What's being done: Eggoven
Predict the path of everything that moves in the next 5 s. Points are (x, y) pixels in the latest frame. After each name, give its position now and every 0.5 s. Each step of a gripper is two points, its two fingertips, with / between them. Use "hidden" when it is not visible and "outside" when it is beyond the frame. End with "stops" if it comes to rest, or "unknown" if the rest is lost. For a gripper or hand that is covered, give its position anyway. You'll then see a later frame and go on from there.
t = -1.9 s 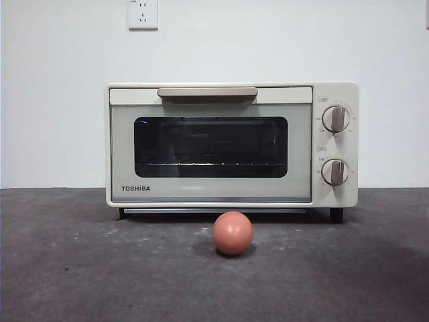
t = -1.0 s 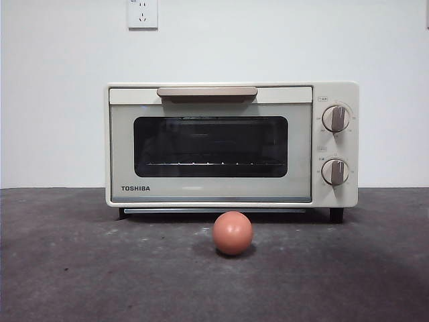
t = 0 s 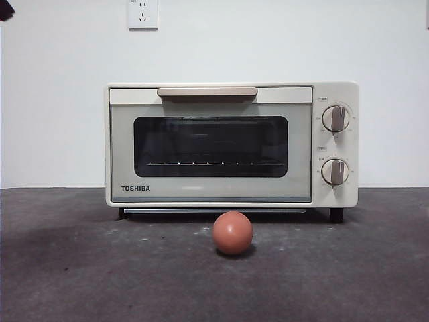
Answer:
brown egg: (233, 233) (233, 233) (233, 233) (233, 233) (233, 233) (233, 233) (235, 233) (234, 173) (308, 40) hidden hidden
left gripper: (14, 11)/(11, 16) (19, 17)/(16, 21) (25, 13)/(22, 17) (27, 11)/(25, 15) (28, 10)/(25, 15) (31, 7)/(29, 12) (31, 7)/(30, 11) (57, 5)/(55, 10) (139, 25)/(136, 30) (186, 63)/(183, 67) (205, 85)/(202, 90)
right gripper: outside outside (297, 51)/(345, 89) (255, 117)/(306, 146) (206, 201)/(262, 217) (204, 233)/(261, 245) (212, 234)/(254, 243) (211, 172)/(254, 178) outside outside outside

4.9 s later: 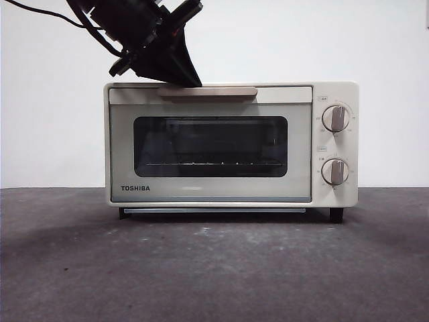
brown egg: hidden hidden hidden (302, 40) (280, 97) (268, 145) (264, 158) stops
toaster oven door with window: (211, 144) (210, 146) (208, 190) (207, 215) stops
left gripper: (202, 84)/(199, 88) (224, 97)/(222, 102) (236, 87)/(232, 92) (179, 34)/(176, 39) (97, 41)/(94, 47) (67, 65)/(63, 71) (66, 68)/(62, 74) (70, 65)/(66, 71) (73, 99)/(70, 104) (81, 209)/(77, 214) (92, 228)/(88, 233)
right gripper: outside outside outside (279, 34)/(323, 49) (260, 93)/(298, 104) (250, 142)/(283, 150) (247, 154)/(279, 160) (251, 118)/(285, 130) (265, 26)/(303, 48) outside outside

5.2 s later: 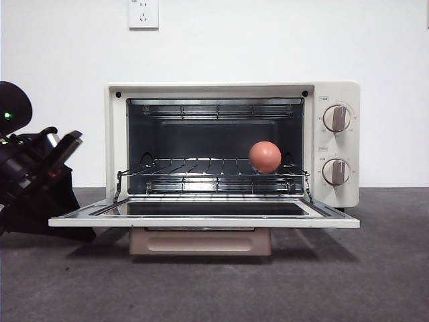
brown egg: (265, 157) (265, 146) (259, 151) stops
toaster oven door with window: (208, 213) (210, 174) (212, 144) stops
left gripper: (96, 235)/(92, 240) (104, 193)/(101, 199) (125, 137)/(124, 141) (124, 103)/(122, 108) (105, 56)/(102, 62) (58, 21)/(54, 28) (54, 19)/(51, 25) (54, 18)/(51, 25) outside outside outside

